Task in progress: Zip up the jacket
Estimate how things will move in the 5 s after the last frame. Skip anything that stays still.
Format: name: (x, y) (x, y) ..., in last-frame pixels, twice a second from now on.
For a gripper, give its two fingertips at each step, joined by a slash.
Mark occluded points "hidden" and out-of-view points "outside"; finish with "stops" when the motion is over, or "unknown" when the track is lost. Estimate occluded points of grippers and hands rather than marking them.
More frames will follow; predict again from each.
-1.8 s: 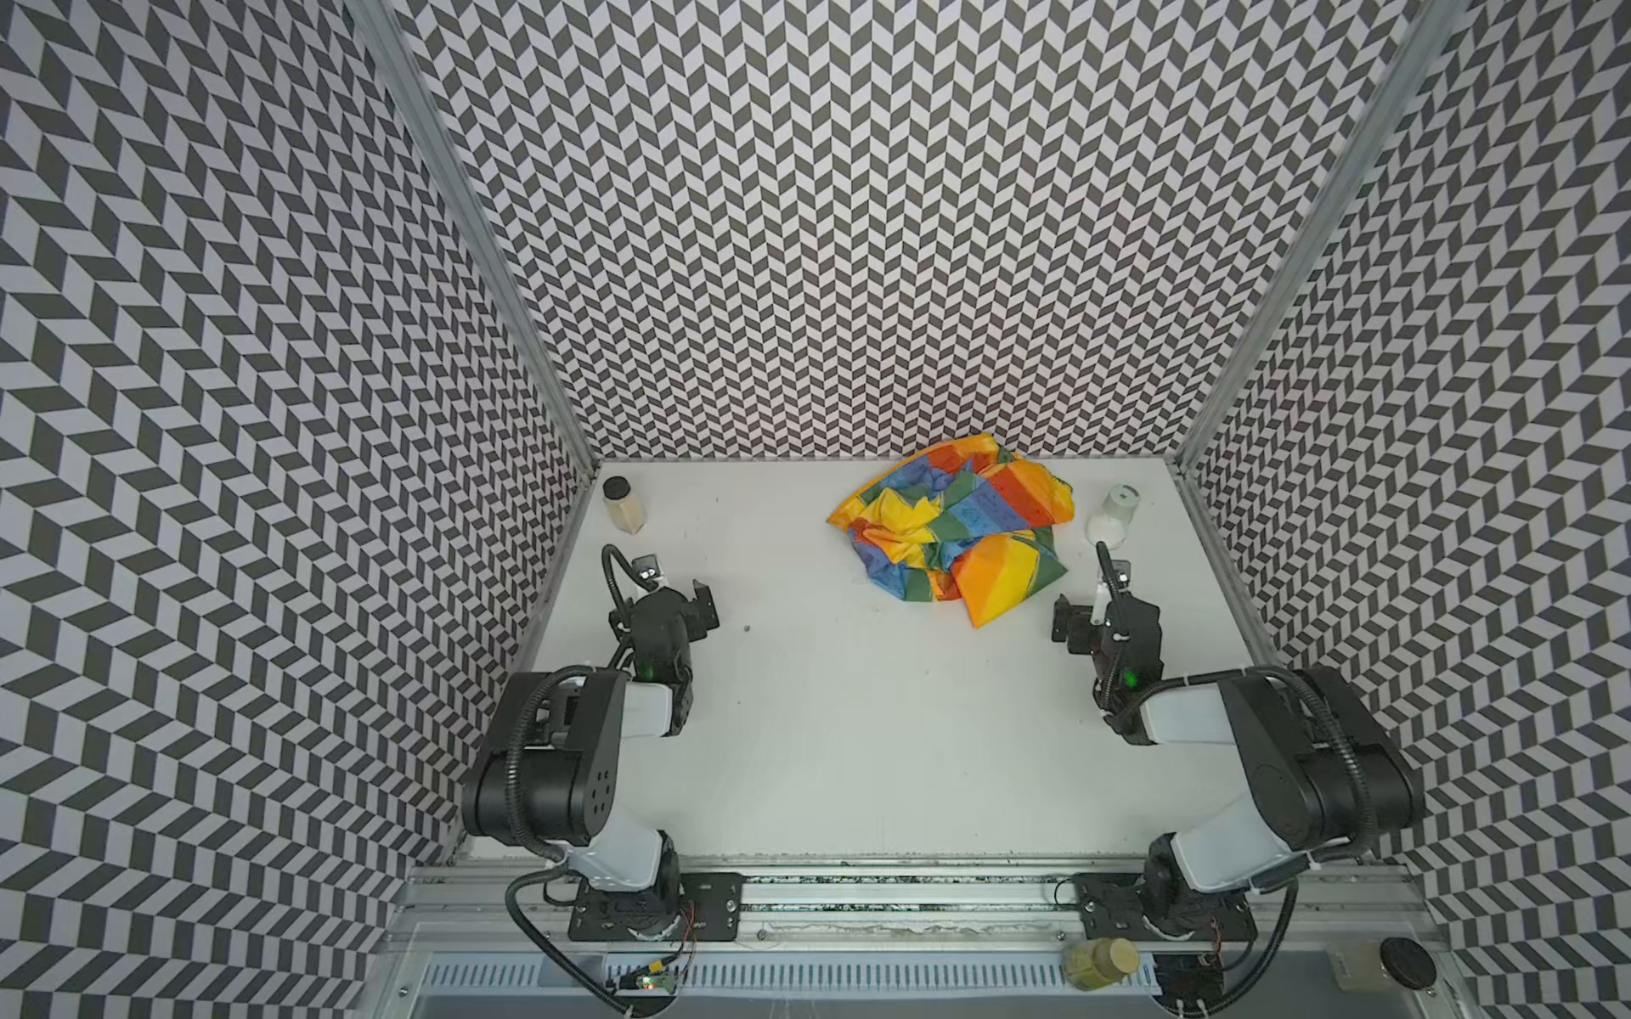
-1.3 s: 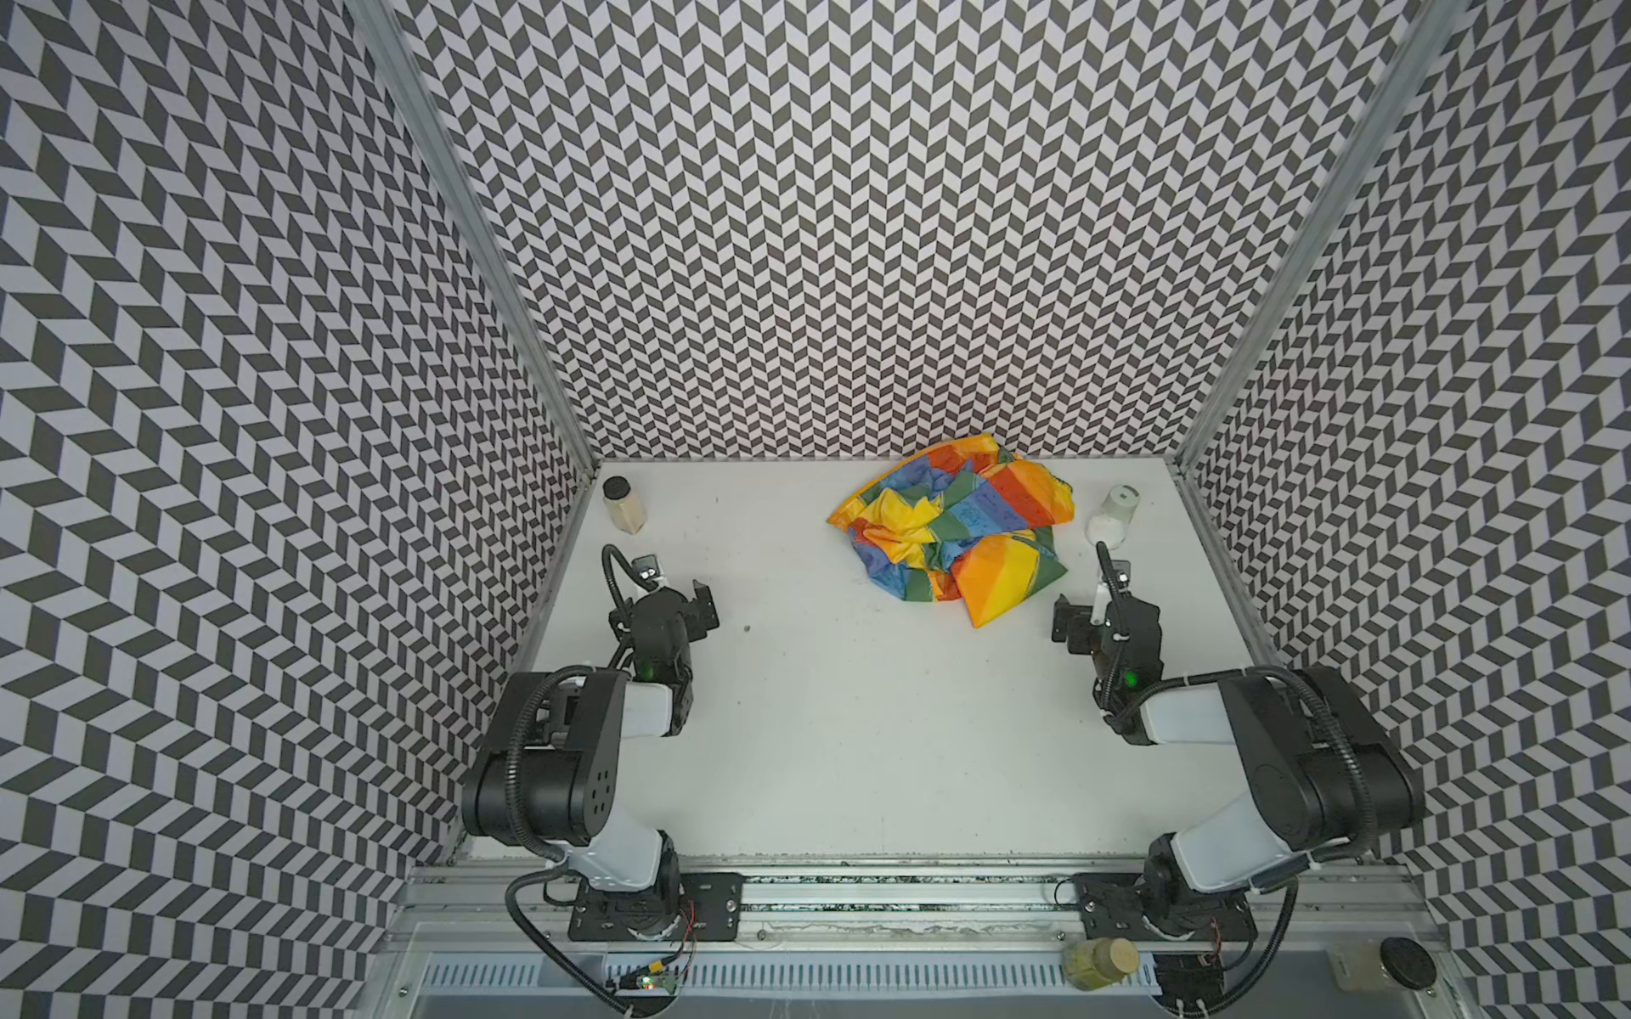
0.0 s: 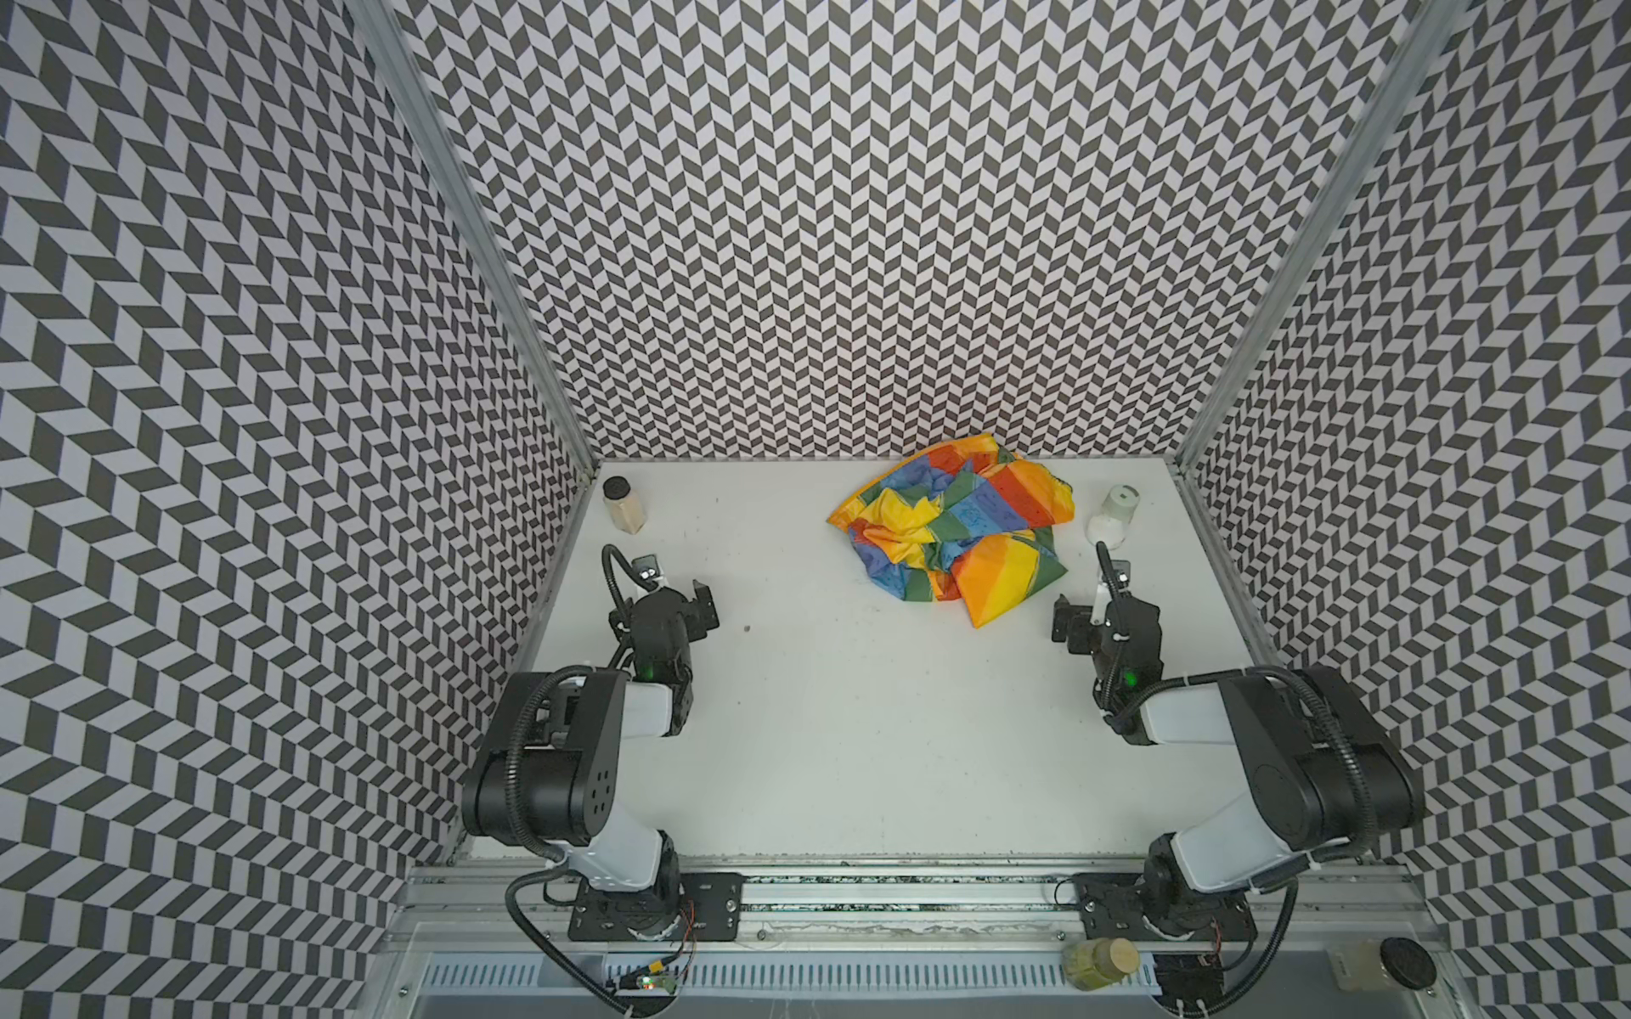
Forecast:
rainbow jacket with cream lining: (958, 525) (958, 525) (958, 525) (958, 525) (958, 525) (958, 525) (921, 574) (892, 623) (892, 652) stops
robot's left gripper: (632, 601)/(693, 584) (632, 601)/(693, 584) (601, 569)/(663, 537) (696, 599)/(731, 570) (775, 695)/(824, 665) (770, 658)/(819, 628) (756, 607)/(800, 573) (741, 597)/(783, 561) (771, 642)/(812, 610) (759, 658)/(799, 628) (728, 665)/(762, 628)
robot's right gripper: (1066, 595)/(1129, 599) (1066, 595)/(1129, 599) (1103, 556)/(1172, 571) (1013, 517)/(1054, 527) (916, 529)/(959, 532) (929, 525)/(933, 526) (897, 458)/(897, 458) (948, 514)/(948, 514) (1023, 588)/(1039, 593) (1019, 619)/(1057, 630) (976, 650)/(1014, 660)

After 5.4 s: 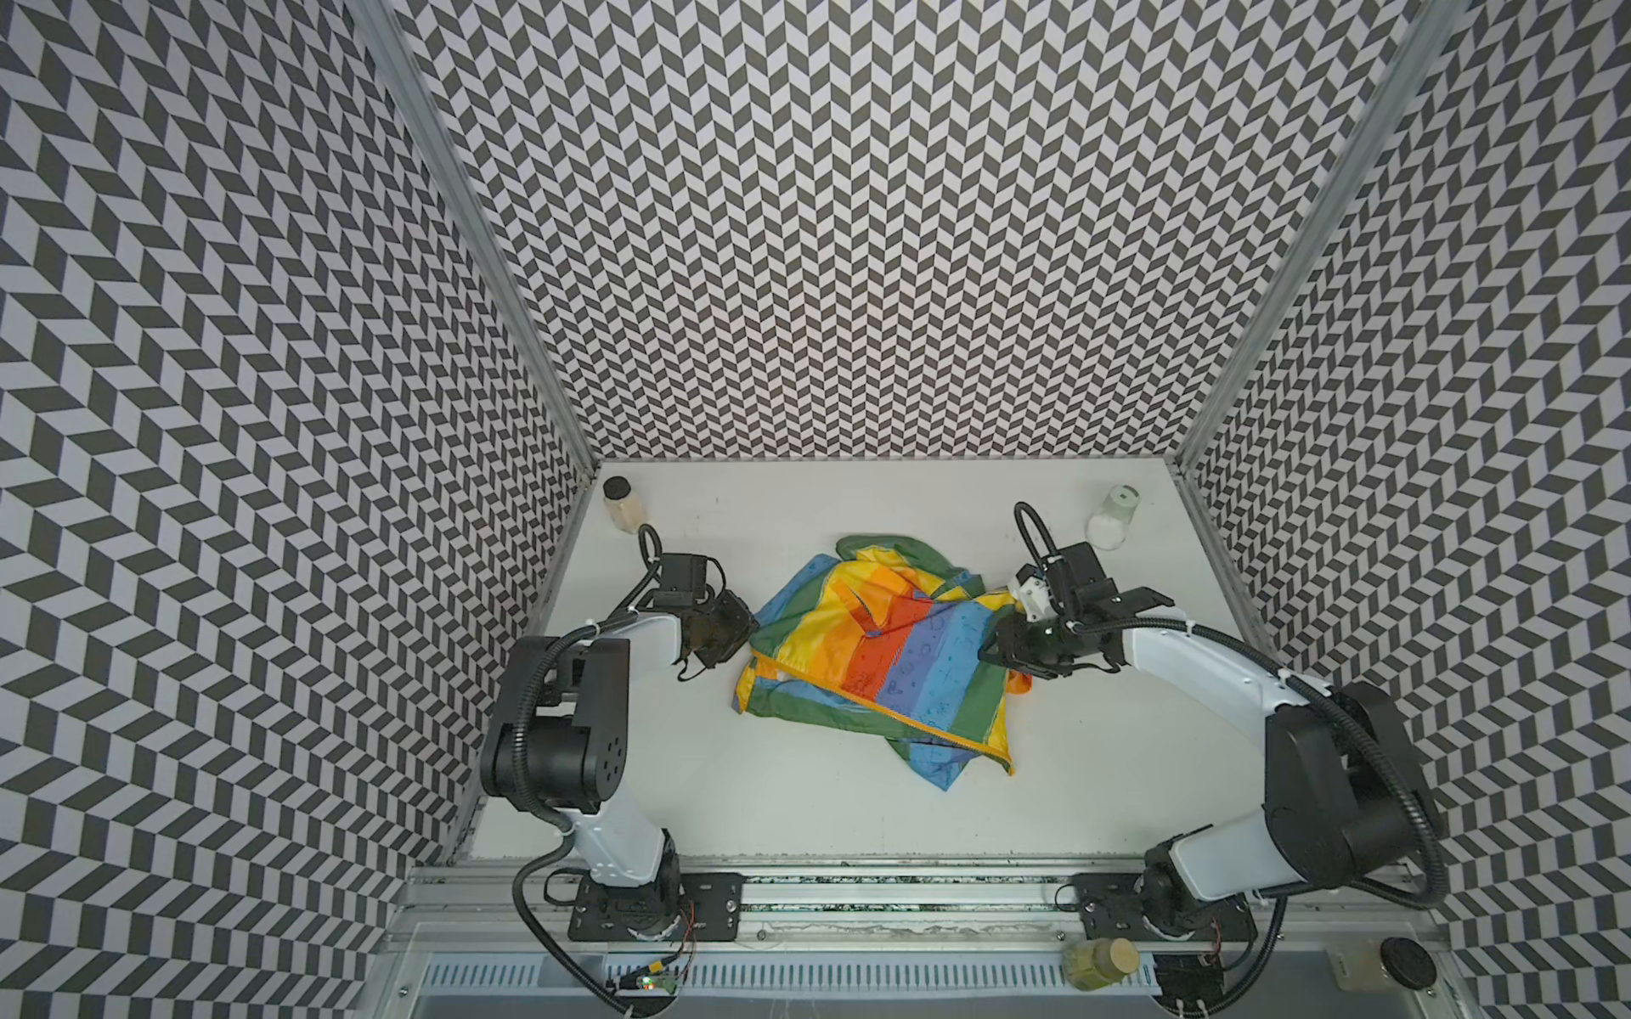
rainbow jacket with cream lining: (892, 655) (929, 604) (1007, 540) (982, 562) (928, 605) (917, 614) (917, 614) (909, 614) (889, 613) (870, 605) (865, 596)
robot's left gripper: (752, 632)/(759, 623) (766, 564)/(767, 564) (821, 577)/(822, 576) (776, 658)/(777, 658) (707, 724)/(749, 695) (794, 659)/(847, 649) (929, 582)/(976, 603) (955, 575)/(970, 586) (936, 514)/(937, 515) (872, 414)/(874, 414) (790, 367)/(792, 367)
robot's right gripper: (977, 653)/(999, 659) (1013, 522)/(1013, 522) (1104, 382)/(1104, 382) (913, 449)/(913, 450) (850, 495)/(883, 508) (1001, 519)/(1038, 531) (1052, 626)/(1091, 648) (1038, 617)/(1053, 627) (1053, 560)/(1053, 560) (1099, 456)/(1099, 456) (1015, 383)/(1015, 383)

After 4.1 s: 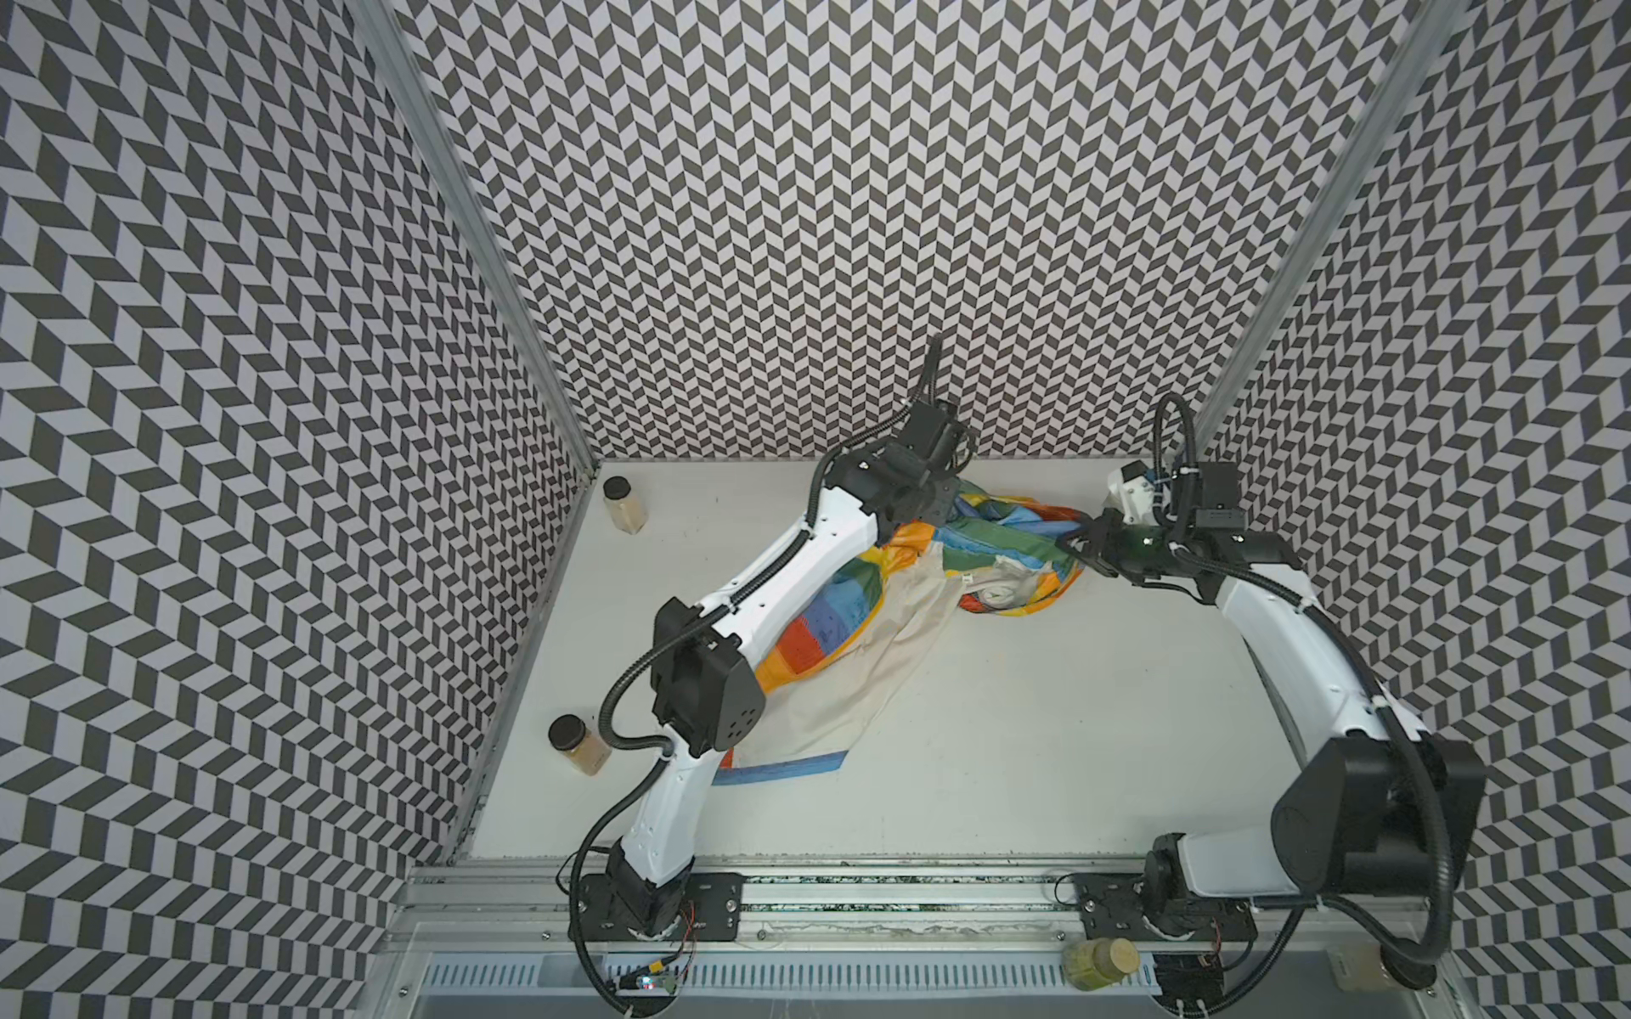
rainbow jacket with cream lining: (874, 611) (869, 603) (864, 594) (859, 586) (859, 586) (859, 586) (859, 586) (847, 588) stops
robot's left gripper: (924, 486)/(925, 486) (856, 403)/(857, 403) (781, 375)/(782, 375) (708, 474)/(747, 458) (853, 580)/(892, 564) (949, 669)/(986, 658) (995, 678)/(1011, 675) (948, 599)/(949, 599) (875, 614)/(876, 613) (883, 587)/(886, 586) (873, 603)/(894, 585)
robot's right gripper: (1061, 542)/(1061, 542) (1102, 436)/(1102, 436) (983, 398)/(983, 398) (942, 456)/(974, 470) (1032, 615)/(1063, 625) (1026, 656)/(1052, 668) (1041, 649)/(1066, 662) (994, 642)/(1014, 646) (908, 652)/(924, 650) (896, 633)/(909, 631) (899, 636)/(912, 634)

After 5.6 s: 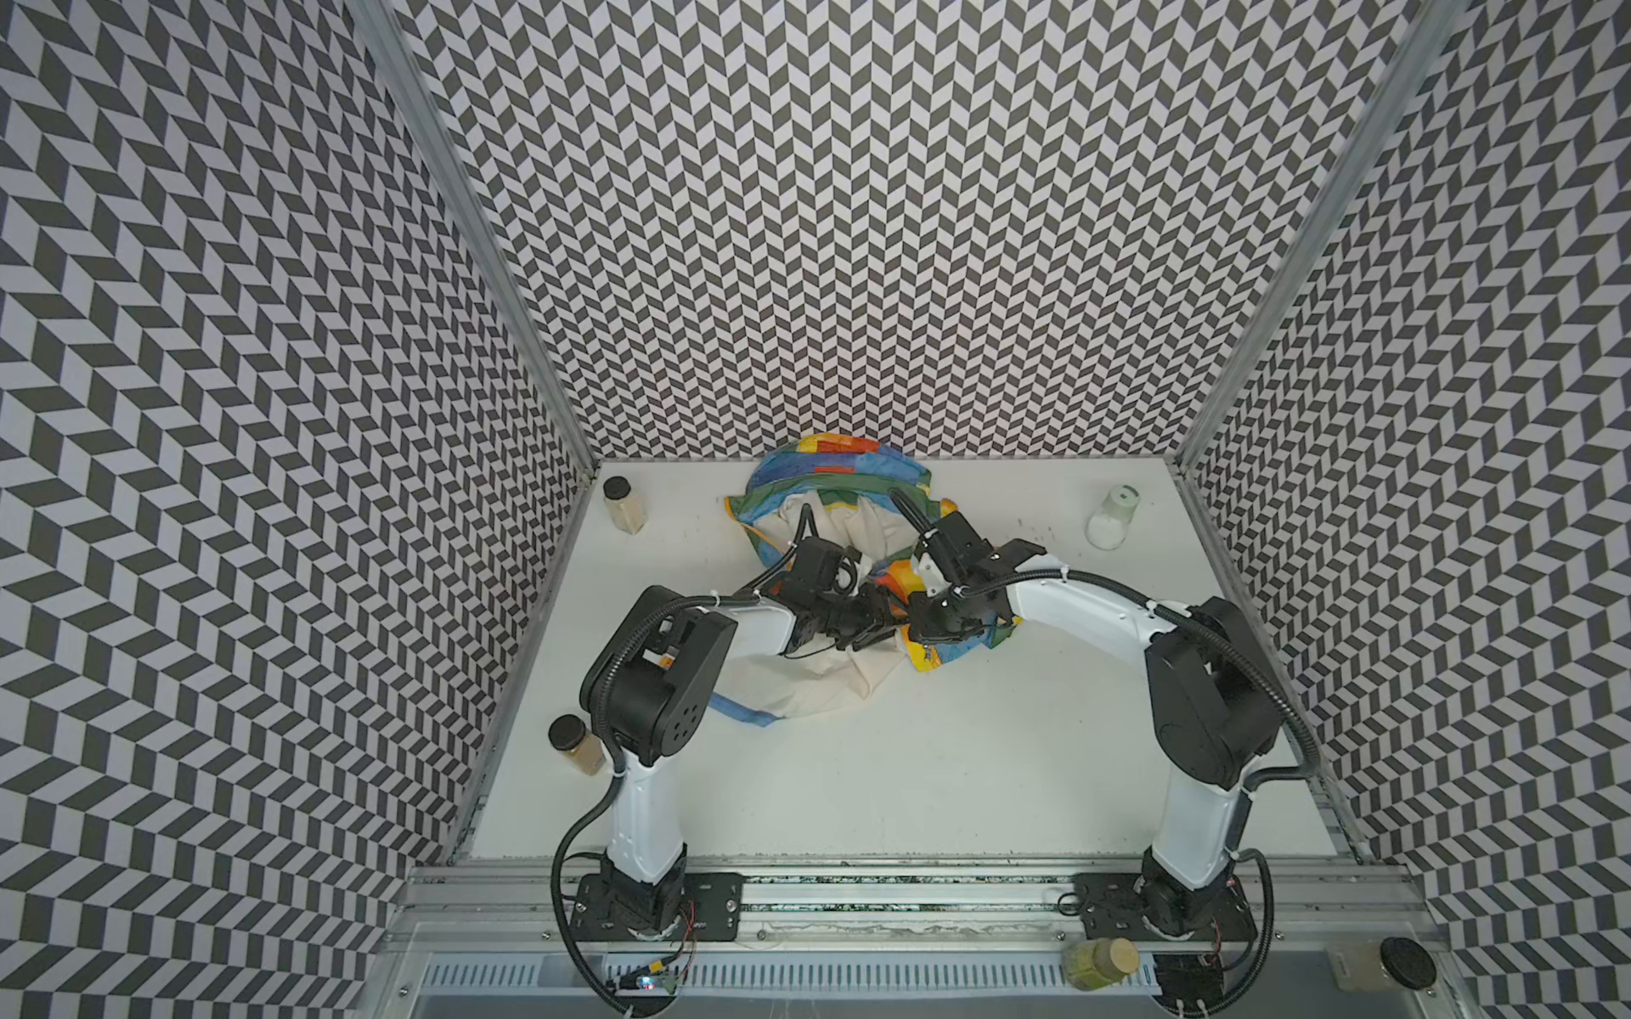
rainbow jacket with cream lining: (841, 583) (848, 586) (857, 596) (867, 609) (851, 605) (832, 604) stops
robot's left gripper: (898, 630)/(918, 616) (926, 624)/(947, 612) (951, 656)/(979, 653) (986, 665)/(996, 664) (957, 618)/(958, 617) (907, 585)/(908, 585) (905, 599)/(906, 598) (874, 610)/(902, 588) (893, 644)/(919, 611) (914, 604)/(925, 577) (924, 582)/(924, 581)
robot's right gripper: (907, 632)/(914, 632) (949, 652)/(956, 653) (982, 652)/(989, 654) (1008, 658)/(1014, 660) (1000, 660)/(1017, 667) (935, 631)/(962, 645) (919, 611)/(933, 622) (925, 611)/(925, 611) (921, 603)/(922, 603) (924, 600)/(924, 600) (931, 603)/(945, 617)

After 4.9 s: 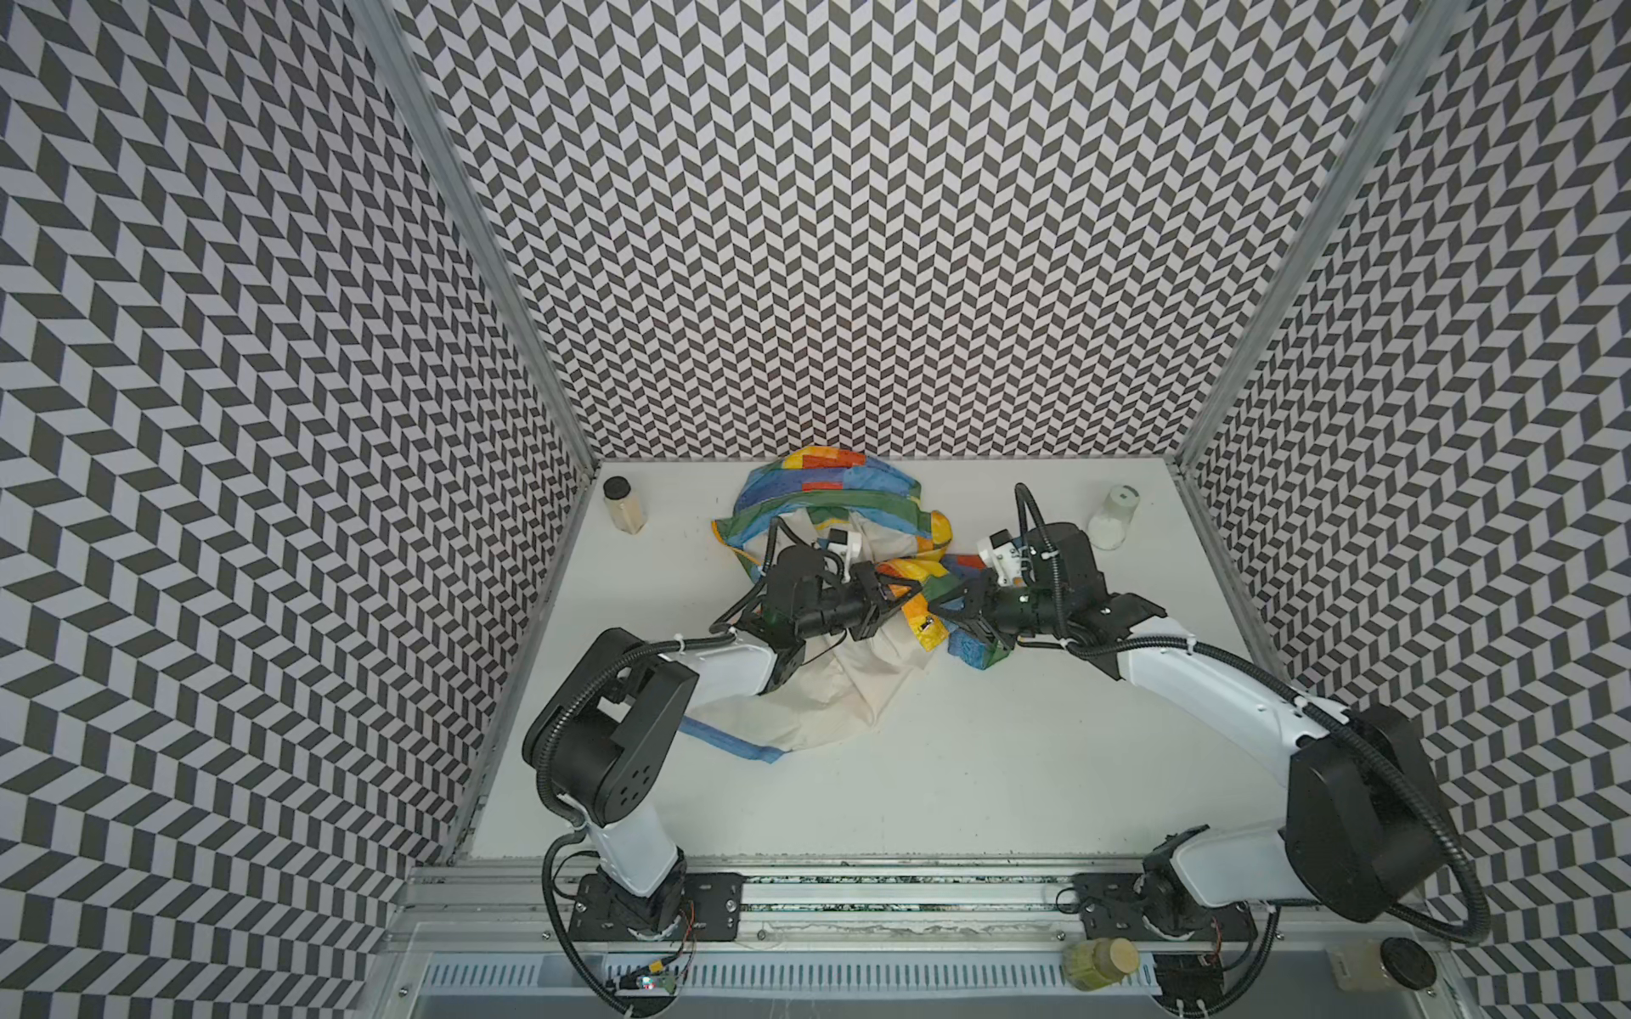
robot's left gripper: (921, 588)/(922, 587) (940, 581)/(941, 581) (945, 589)/(946, 588) (952, 588)/(953, 587) (955, 584)/(955, 583) (955, 583)/(955, 582) (964, 569)/(964, 568) stops
robot's right gripper: (929, 605)/(933, 609) (957, 614)/(969, 626) (919, 637)/(929, 644) (916, 623)/(927, 630) (935, 614)/(942, 619) (945, 617)/(951, 621) (944, 613)/(955, 614) (934, 601)/(946, 599) (933, 598)/(940, 597) (926, 599)/(928, 598) (919, 604)/(925, 603)

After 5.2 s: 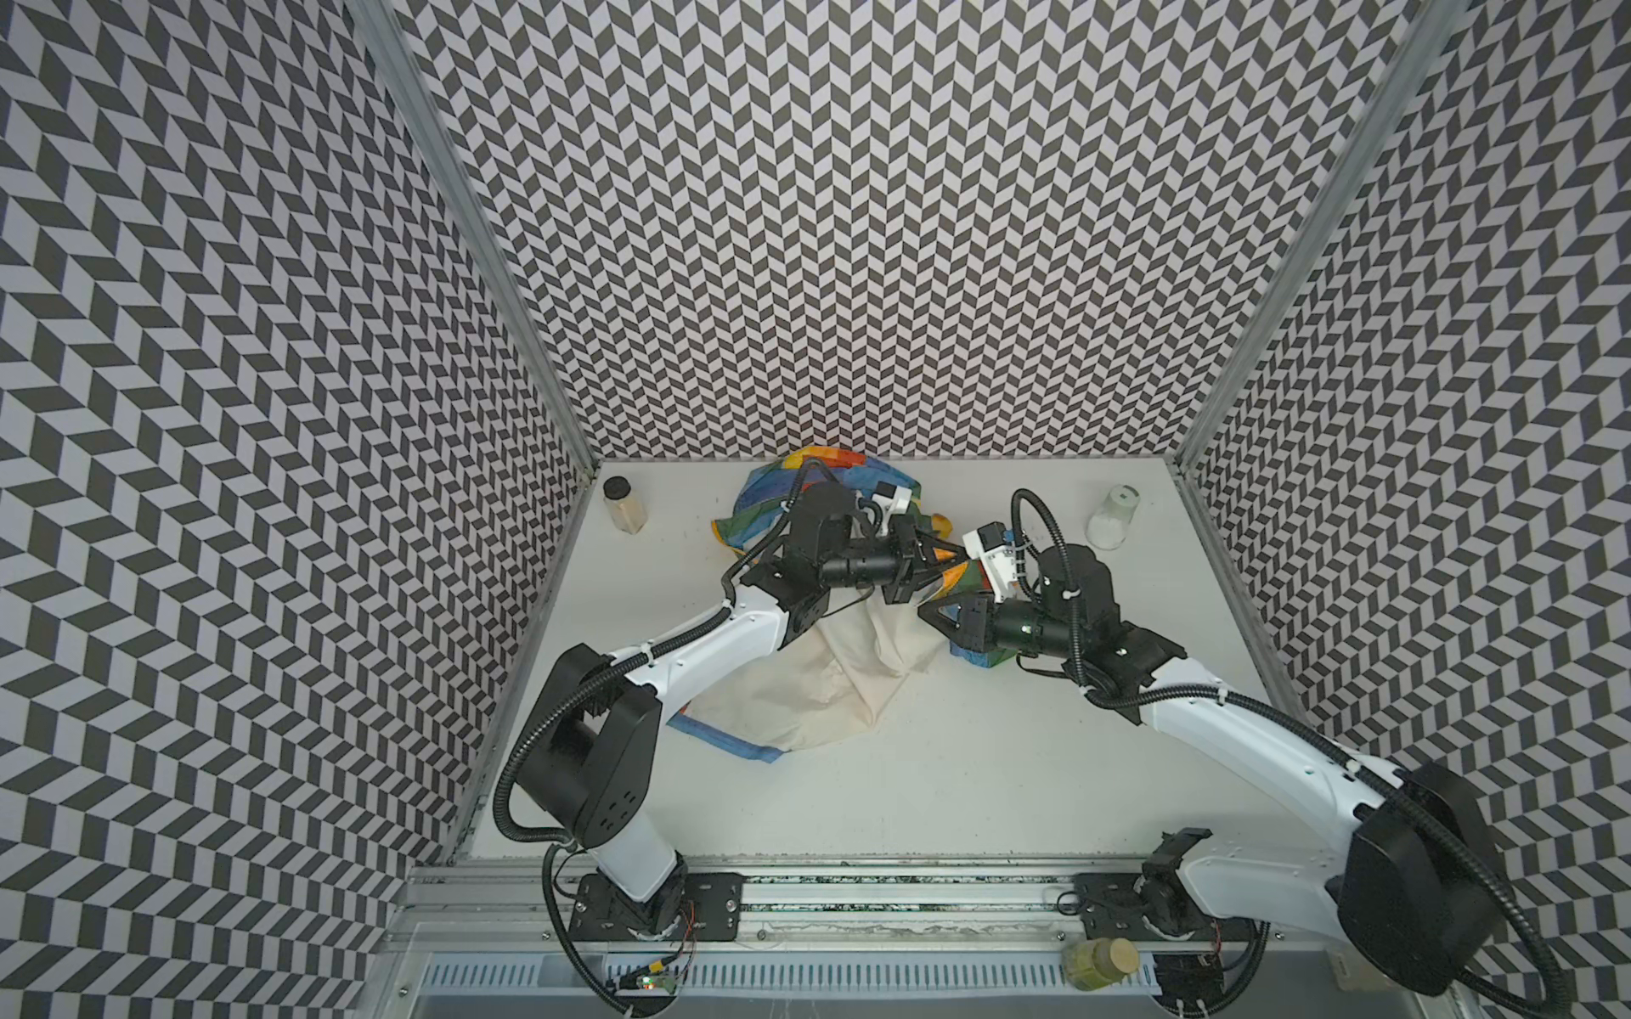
robot's right gripper: (918, 608)/(924, 607) (932, 609)/(935, 609) (936, 613)/(936, 613) (934, 618)/(934, 618) (946, 626)/(950, 625) (951, 619)/(957, 617) (964, 617)/(969, 616) (949, 625)/(962, 620) (953, 616)/(963, 610) stops

